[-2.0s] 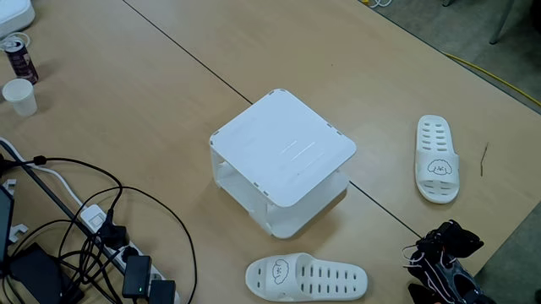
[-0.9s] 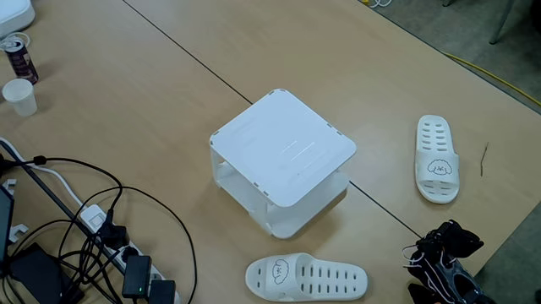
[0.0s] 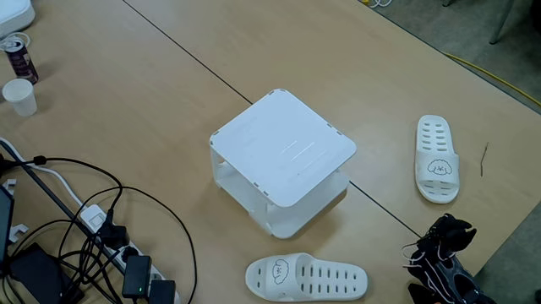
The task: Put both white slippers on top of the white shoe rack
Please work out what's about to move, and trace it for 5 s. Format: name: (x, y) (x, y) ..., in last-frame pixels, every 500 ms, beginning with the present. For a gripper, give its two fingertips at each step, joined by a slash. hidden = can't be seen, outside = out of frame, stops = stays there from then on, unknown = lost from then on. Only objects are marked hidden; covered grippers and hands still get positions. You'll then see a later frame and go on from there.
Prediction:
gripper: (473, 225)/(472, 224) (459, 176)/(458, 175) (426, 135)/(426, 135) (412, 125)/(412, 126) (398, 159)/(398, 159) (385, 163)/(385, 163) (357, 194)/(357, 195) (333, 237)/(333, 237) (333, 250)/(334, 251) (348, 259)/(348, 259) (339, 283)/(340, 284)

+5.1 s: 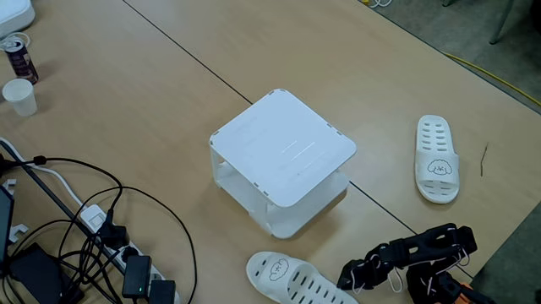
white slipper: (300, 284) (300, 284) (300, 284) (294, 286) (286, 288) (283, 289) (280, 290) (280, 291) (280, 291) (280, 291) (285, 293)
gripper: (338, 287)/(339, 287) (338, 286)/(339, 286) (343, 284)/(344, 285) (339, 300)/(340, 300) outside outside outside (256, 286)/(256, 286) (263, 240)/(263, 240) (264, 257)/(265, 258) (267, 264)/(268, 264)

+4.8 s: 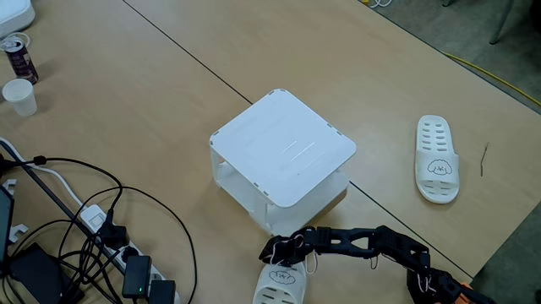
white slipper: (280, 291) (292, 296) (303, 301) (303, 301) (303, 301) (303, 301) (303, 301) (303, 301) (300, 301) (298, 301) (292, 301)
gripper: (263, 261)/(263, 262) (281, 271)/(281, 271) (313, 288)/(313, 288) (331, 286)/(332, 287) (337, 283)/(337, 283) (326, 294)/(329, 296) (322, 295)/(325, 298) (323, 302)/outside outside outside outside

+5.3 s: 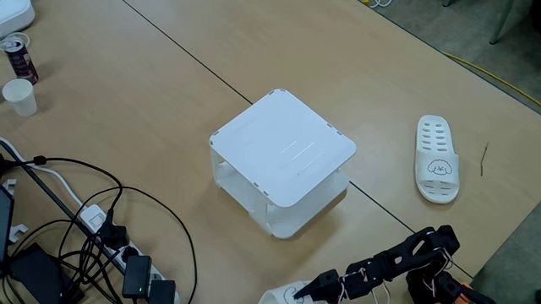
white slipper: (288, 300) (269, 292) (249, 241) (238, 202) (250, 165) (257, 156) (261, 154) (261, 155) (260, 157) (261, 158) (262, 161)
gripper: (295, 298)/(296, 299) (289, 280)/(290, 281) (281, 225)/(281, 226) (266, 190)/(266, 191) (278, 159)/(278, 160) (289, 142)/(289, 144) (289, 148)/(289, 149) (289, 148)/(288, 152) (290, 158)/(290, 163) (287, 165)/(287, 170) (278, 180)/(279, 185)

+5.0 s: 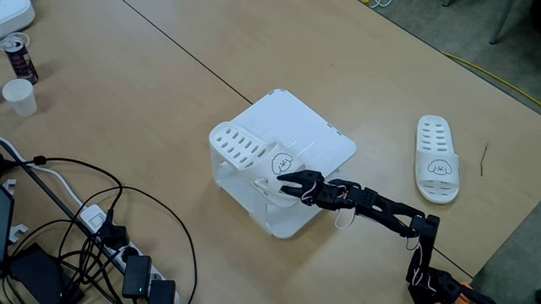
gripper: (278, 180)/(279, 185) (277, 181)/(278, 186) (286, 174)/(287, 179) (302, 171)/(302, 176) (380, 129)/(378, 134) (439, 166)/(436, 171) (437, 175)/(432, 183) (442, 173)/(435, 183) (442, 168)/(436, 178) (448, 166)/(442, 175) (442, 162)/(436, 172)

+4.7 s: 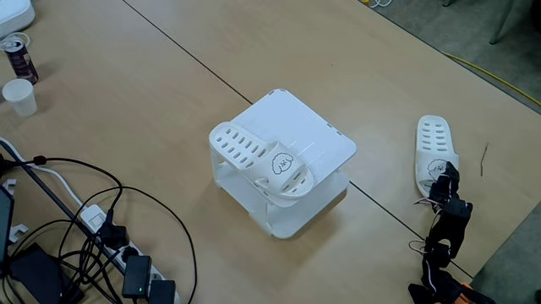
white slipper: (436, 160) (435, 159) (436, 157) (430, 149) (420, 128) (399, 106) (356, 100) (321, 109) (307, 119) (303, 128) (300, 131)
gripper: (449, 164)/(442, 173) (437, 161)/(431, 171) (441, 162)/(435, 171) (440, 160)/(440, 161) (427, 131)/(427, 132) (419, 109)/(418, 110) (373, 108)/(373, 109) (346, 115)/(345, 116) (333, 123)/(333, 124) (330, 130)/(330, 132) (325, 134)/(325, 135)

